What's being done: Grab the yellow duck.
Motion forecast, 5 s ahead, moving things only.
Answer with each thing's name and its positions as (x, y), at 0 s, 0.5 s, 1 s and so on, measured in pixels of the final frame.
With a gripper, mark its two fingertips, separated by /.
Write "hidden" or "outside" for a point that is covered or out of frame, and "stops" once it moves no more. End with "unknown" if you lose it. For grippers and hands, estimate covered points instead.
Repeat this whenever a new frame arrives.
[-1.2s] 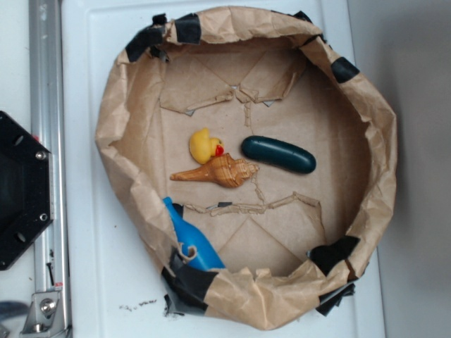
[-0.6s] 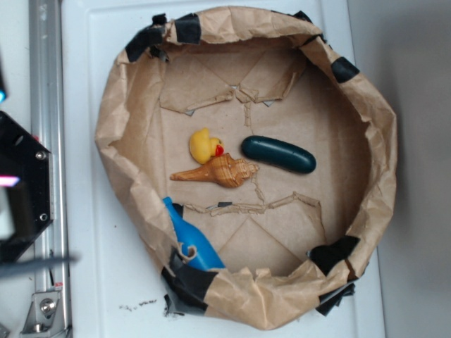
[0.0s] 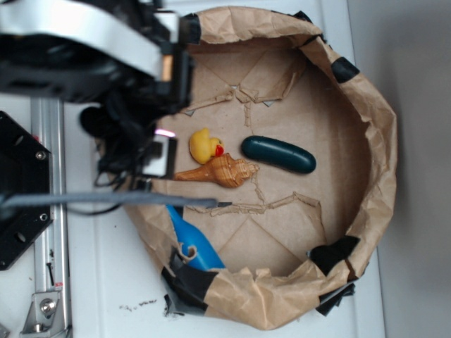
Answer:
yellow rubber duck: (205, 146) (205, 146) (205, 146) hidden hidden hidden (192, 144) (192, 144) hidden hidden hidden
blue plastic bottle: (195, 244) (195, 244) (195, 244) (195, 244) (200, 249) (202, 249) (200, 252) (199, 254) (199, 254) hidden hidden
robot's right gripper: (178, 56)/(171, 140) (229, 56)/(214, 129) (207, 88)/(187, 148) (217, 110)/(187, 163) (237, 146)/(197, 193) (239, 144)/(209, 180) (247, 125)/(231, 148) (246, 133)/(240, 156) (238, 119)/(210, 166) (231, 114)/(194, 164) (227, 115)/(186, 158)

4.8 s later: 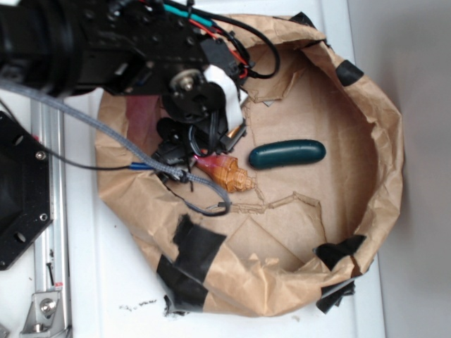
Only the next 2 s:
robot's right gripper: (232, 118)/(193, 164) (224, 103)/(185, 145) (216, 102)/(188, 136) (227, 92)/(203, 132) (248, 93)/(229, 145)

